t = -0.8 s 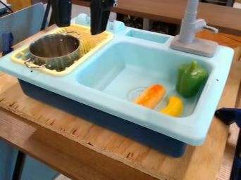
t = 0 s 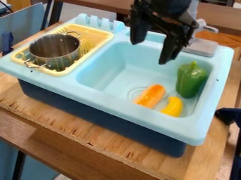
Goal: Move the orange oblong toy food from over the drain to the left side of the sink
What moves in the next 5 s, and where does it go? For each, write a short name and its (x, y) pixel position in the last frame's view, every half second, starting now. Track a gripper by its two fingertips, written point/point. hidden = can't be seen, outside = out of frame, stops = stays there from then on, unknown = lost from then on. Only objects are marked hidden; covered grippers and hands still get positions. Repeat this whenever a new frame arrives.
orange oblong toy food: (148, 98) (148, 98) (148, 98) (148, 98) (148, 98) (143, 98) (132, 89) (123, 82) stops
black robot gripper: (137, 43)/(163, 63) (107, 57)/(135, 71) (110, 70)/(138, 81) (121, 79)/(148, 89) (132, 92)/(159, 101) (131, 97)/(153, 105) (125, 89)/(144, 95) (118, 80)/(136, 86) (116, 83)/(133, 89) (114, 83)/(134, 90) (107, 52)/(135, 61)

